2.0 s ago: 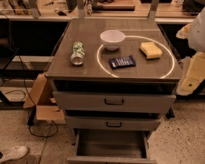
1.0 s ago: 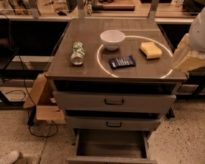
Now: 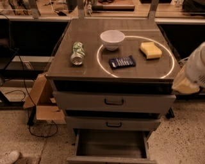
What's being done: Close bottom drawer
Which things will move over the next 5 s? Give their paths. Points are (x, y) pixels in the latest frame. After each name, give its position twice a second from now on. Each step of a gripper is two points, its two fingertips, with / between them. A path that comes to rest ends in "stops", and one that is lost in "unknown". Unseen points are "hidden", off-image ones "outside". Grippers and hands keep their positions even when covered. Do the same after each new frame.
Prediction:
robot gripper with yellow fingers: (174, 83)/(173, 88) (170, 98)/(169, 101) (167, 112)/(166, 115) (164, 129)/(163, 132) (161, 145)/(160, 148) (159, 157)/(158, 159) (158, 162)/(157, 163) outside outside outside outside

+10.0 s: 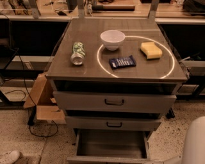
gray drawer with black handle: (112, 147) (112, 147) (112, 147) (112, 147) (112, 147) (112, 147) (112, 146) (111, 144) (111, 143) (111, 142) (111, 141)
robot gripper with yellow fingers: outside outside outside outside outside outside outside (114, 160)/(113, 162) (113, 159)/(112, 161) (112, 156)/(111, 159) (110, 152)/(109, 155)

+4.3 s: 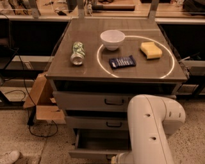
gray drawer with black handle: (111, 143) (111, 141) (111, 140) (111, 139) (111, 138) (111, 137) stops
robot gripper with yellow fingers: (113, 157)/(112, 160) (110, 154)/(110, 156) (108, 150)/(107, 153) (106, 147)/(105, 150) (106, 146)/(105, 149) (104, 145)/(103, 148) (101, 142)/(100, 145) (101, 142)/(100, 145) (105, 151)/(104, 154) (102, 147)/(101, 151) (98, 144)/(97, 147)

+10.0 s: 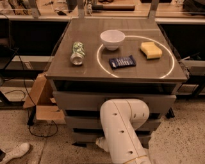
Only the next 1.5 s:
robot gripper with yellow fingers: (97, 139)/(96, 142) (98, 140)/(97, 143) (102, 141)/(101, 144) (106, 142)/(104, 145)

